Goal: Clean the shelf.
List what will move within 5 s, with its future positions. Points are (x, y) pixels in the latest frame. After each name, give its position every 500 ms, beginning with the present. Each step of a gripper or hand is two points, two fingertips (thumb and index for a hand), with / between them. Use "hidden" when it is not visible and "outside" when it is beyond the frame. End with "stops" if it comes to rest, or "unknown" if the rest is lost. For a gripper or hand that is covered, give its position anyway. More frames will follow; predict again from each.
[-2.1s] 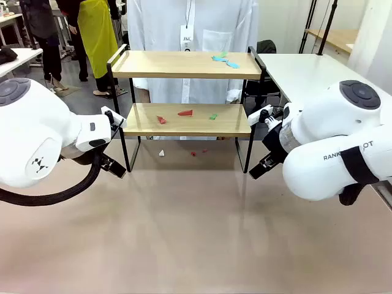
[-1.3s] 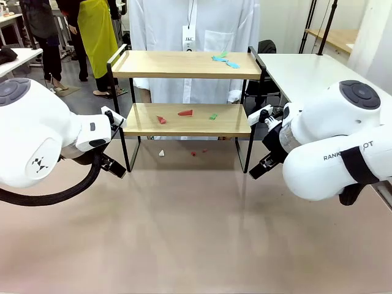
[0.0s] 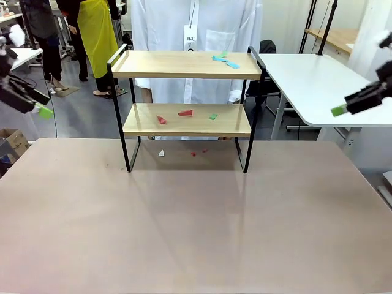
teal microfiber duster: hidden hidden hidden hidden hidden hidden hidden (126, 93) (108, 80) (103, 77) (103, 74)
hand on the left: (154, 127)/(152, 138) (154, 127)/(152, 138) (154, 127)/(151, 138) (154, 127)/(151, 138) (154, 127)/(151, 138) (151, 125)/(148, 135) (135, 113)/(131, 121) (119, 100)/(115, 107) (96, 80)/(88, 87) (92, 78)/(84, 86) (93, 79)/(84, 86)
hand on the right: (223, 129)/(221, 138) (222, 129)/(221, 138) (222, 129)/(220, 138) (222, 129)/(220, 138) (222, 129)/(220, 138) (222, 129)/(220, 138) (221, 129)/(220, 138) (221, 129)/(219, 138) (223, 129)/(221, 138) (230, 128)/(228, 138) (234, 127)/(232, 138)
robot's left gripper: (50, 117)/(48, 102) (32, 126)/(37, 112) (32, 128)/(36, 114) (31, 135)/(37, 124) (19, 130)/(33, 118) (12, 121)/(27, 108) stops
robot's right gripper: (347, 102)/(334, 112) (354, 119)/(349, 127) (352, 122)/(347, 129) (354, 122)/(349, 129) (354, 114)/(352, 125) (363, 105)/(362, 115) stops

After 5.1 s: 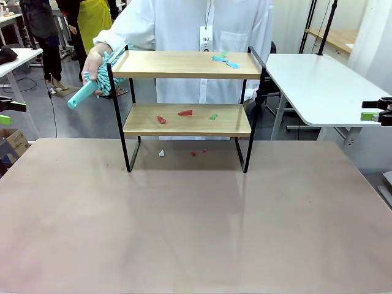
teal microfiber duster: (103, 73) (100, 70) (98, 69) (97, 69) (96, 70) (95, 70) (94, 70) (94, 70) (93, 70) (94, 71) (96, 73)
hand on the left: (93, 78)/(85, 86) (90, 76)/(81, 83) (87, 74)/(79, 81) (86, 75)/(77, 82) (85, 76)/(77, 83) (84, 77)/(76, 84) (83, 77)/(74, 83) (81, 77)/(73, 83) (81, 77)/(73, 83) (81, 75)/(74, 82) (100, 90)/(94, 97)
hand on the right: (235, 127)/(232, 138) (229, 128)/(227, 138) (224, 129)/(222, 138) stops
robot's left gripper: (11, 122)/(26, 109) (10, 117)/(25, 105) (16, 69)/(22, 65) (51, 61)/(36, 54) (65, 74)/(46, 65) (75, 78)/(53, 68) (83, 92)/(59, 84) (86, 99)/(64, 91) (82, 99)/(67, 94) (77, 99)/(72, 97) (73, 99)/(68, 98)

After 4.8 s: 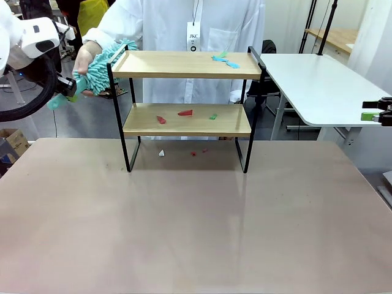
teal microfiber duster: (96, 72) (96, 73) (91, 77) (58, 97) (35, 131) (46, 170) (48, 183) stops
hand on the left: (82, 73)/(75, 81) (127, 114)/(123, 121) (156, 126)/(154, 137) (155, 127)/(153, 138) (154, 127)/(151, 138) (154, 127)/(151, 138) (158, 121)/(155, 130) (176, 86)/(173, 94) (180, 92)/(175, 104) (183, 96)/(176, 107) (183, 97)/(176, 107)
hand on the right: (223, 129)/(221, 138) (223, 129)/(221, 138) (222, 129)/(221, 138) (222, 129)/(220, 138) (222, 129)/(220, 138) (222, 129)/(220, 138) (222, 129)/(220, 138) (222, 129)/(221, 138) (226, 128)/(225, 138) (233, 128)/(231, 138) (234, 127)/(232, 138)
robot's left gripper: (75, 99)/(71, 98) (75, 100)/(71, 99) (71, 101)/(66, 100) (7, 103)/(3, 99) outside outside outside stops

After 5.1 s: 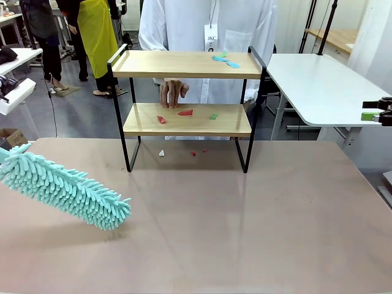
teal microfiber duster: (48, 183) (65, 178) (113, 153) (146, 138) (163, 138) (194, 131) (214, 121) (223, 115) (227, 115) (228, 119) (229, 122)
hand on the left: (183, 97)/(176, 107) (182, 98)/(176, 107) (181, 98)/(175, 106) (178, 104)/(173, 109) (159, 123)/(156, 133) (154, 127)/(152, 137) outside outside outside outside outside
hand on the right: (235, 127)/(232, 138) (229, 128)/(227, 138) (223, 129)/(222, 138) (222, 129)/(221, 138) (222, 129)/(221, 138) outside outside outside outside outside outside
robot's left gripper: outside outside (43, 151)/(44, 146) (108, 157)/(104, 154) (121, 159)/(117, 156) (163, 159)/(158, 157) (199, 146)/(193, 146) (214, 145)/(208, 145) (228, 142)/(222, 143) (236, 149)/(231, 150) (234, 152)/(228, 152)

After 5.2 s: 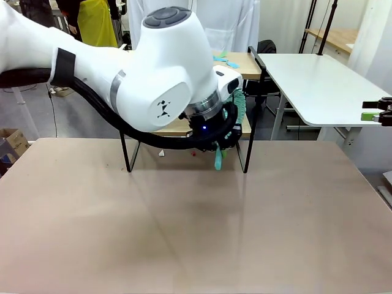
teal microfiber duster: (229, 124) (196, 121) (163, 126) (128, 127) (128, 119) (136, 116) (148, 118) (156, 124) (144, 143) (118, 158) (70, 178)
robot's left gripper: (225, 154)/(219, 155) (193, 153)/(188, 153) (157, 160)/(152, 159) (114, 163)/(108, 161) (111, 147)/(105, 144) (114, 151)/(108, 149) (128, 149)/(122, 146) (124, 153)/(120, 150) (107, 168)/(105, 164) (48, 164)/(49, 160) outside

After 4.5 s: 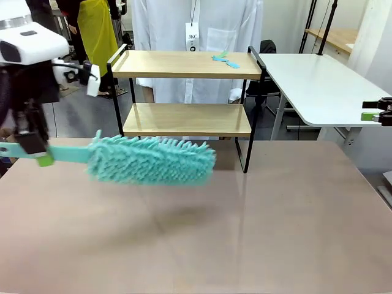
teal microfiber duster: (118, 158) (70, 178) (61, 179) (60, 179) (61, 179) (61, 179) (61, 179) (61, 179) (61, 179) (61, 179) (108, 164)
hand on the left: (156, 127)/(154, 138) (156, 127)/(154, 138) (156, 127)/(154, 138) (156, 127)/(153, 138) (155, 127)/(153, 138) (155, 127)/(153, 138) (156, 127)/(153, 138) (157, 127)/(154, 137) (160, 125)/(157, 136) (164, 124)/(160, 134) (158, 125)/(155, 135)
hand on the right: (223, 129)/(222, 138) (223, 129)/(222, 138) (223, 129)/(222, 138) (219, 128)/(217, 137) (213, 127)/(212, 136) (208, 126)/(206, 135) (201, 133)/(202, 141) (195, 141)/(198, 148) (196, 144)/(199, 148) stops
robot's left gripper: (48, 164)/(49, 160) outside outside outside outside outside outside outside outside outside (35, 161)/(37, 157)

